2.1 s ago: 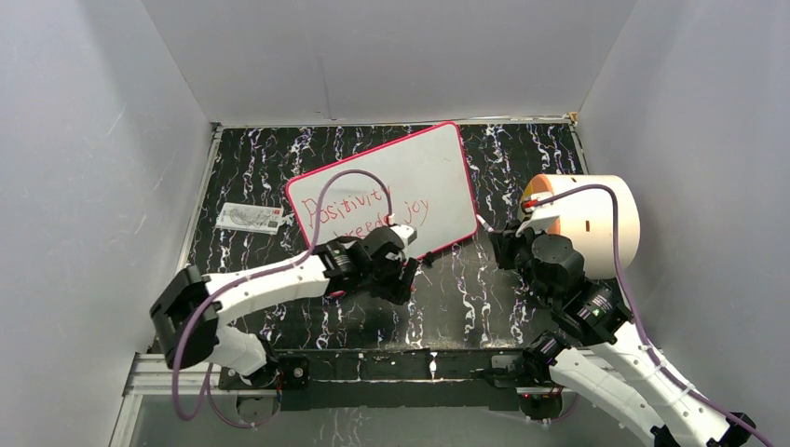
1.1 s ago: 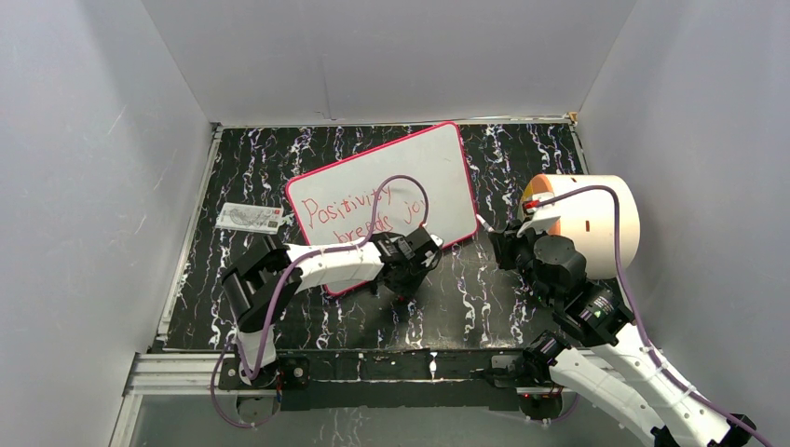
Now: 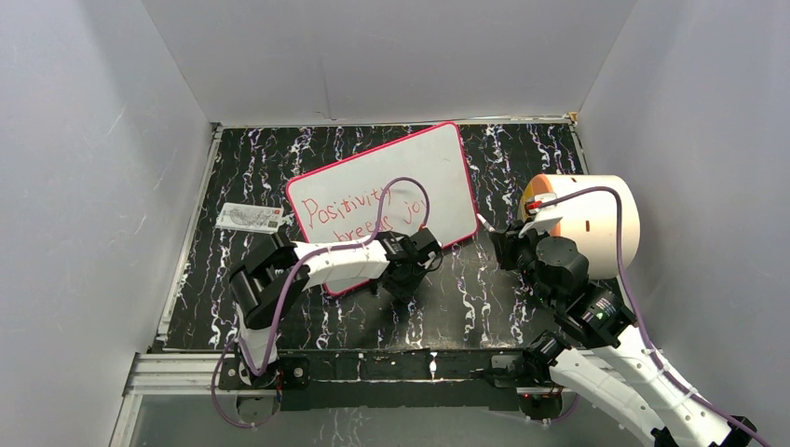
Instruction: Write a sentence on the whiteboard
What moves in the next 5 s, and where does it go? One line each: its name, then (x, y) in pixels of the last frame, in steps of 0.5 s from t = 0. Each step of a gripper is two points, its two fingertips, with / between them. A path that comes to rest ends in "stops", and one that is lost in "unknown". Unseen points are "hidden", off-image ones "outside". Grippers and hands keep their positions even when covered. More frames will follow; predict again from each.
white marker pen: (492, 232) (489, 234) (482, 237) (462, 245) (440, 254) (429, 258) (423, 261) (422, 261) (421, 262) (419, 263) (417, 252)
robot's left gripper: (399, 295)/(404, 299) (396, 294)/(399, 296) (387, 266)/(390, 269) (369, 253)/(372, 256) (374, 254)/(375, 258) (376, 254)/(377, 258) (377, 255)/(377, 259) stops
robot's right gripper: (493, 231)/(495, 231) (491, 232)/(494, 231) (482, 236)/(485, 236) (463, 242)/(465, 241) (438, 253)/(440, 252) (427, 258)/(429, 256) (425, 260)/(426, 259) (424, 261)/(425, 260) (423, 262)/(424, 260) (420, 262)/(421, 260) (411, 258)/(412, 257)

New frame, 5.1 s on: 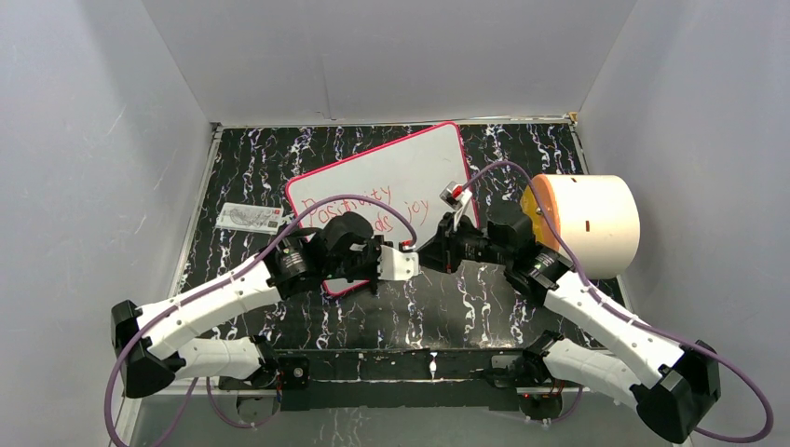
white marker pen: (417, 251) (417, 243) (426, 241) (421, 231) (421, 231) (420, 230) (418, 229) (414, 228) (417, 242) (422, 275) (426, 297)
red marker cap: hidden hidden (397, 230) (395, 218) (397, 219) hidden hidden (389, 215) hidden (400, 272) (403, 291)
robot's left gripper: (380, 256)/(380, 260) (385, 234)/(387, 255) (374, 202)/(397, 227) (369, 199)/(397, 203) (380, 201)/(402, 203) (385, 201)/(404, 204) (386, 205)/(400, 206) (380, 205)/(391, 205) (351, 209)/(381, 212) (290, 172)/(325, 168) (260, 208)/(296, 204)
robot's right gripper: (409, 256)/(410, 255) (409, 244)/(410, 242) (416, 236)/(417, 234) (418, 228)/(419, 226) (418, 227)/(419, 225) (418, 228)/(419, 226) (416, 228)/(417, 226) (410, 223)/(411, 222) (418, 228)/(420, 227) (422, 272)/(423, 271) (423, 292)/(424, 291)

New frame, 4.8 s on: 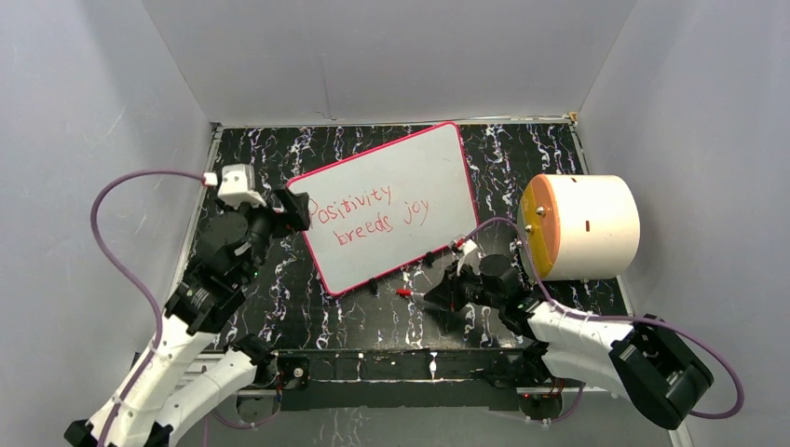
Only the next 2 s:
robot's left gripper: (268, 196)/(304, 191) (254, 229)/(289, 226) (241, 240)/(273, 238) (236, 241)/(269, 238) (233, 241)/(266, 238)
robot's right gripper: (425, 294)/(427, 292) (424, 298)/(433, 293) (439, 256)/(468, 247) (506, 230)/(544, 227) (534, 235)/(574, 234)

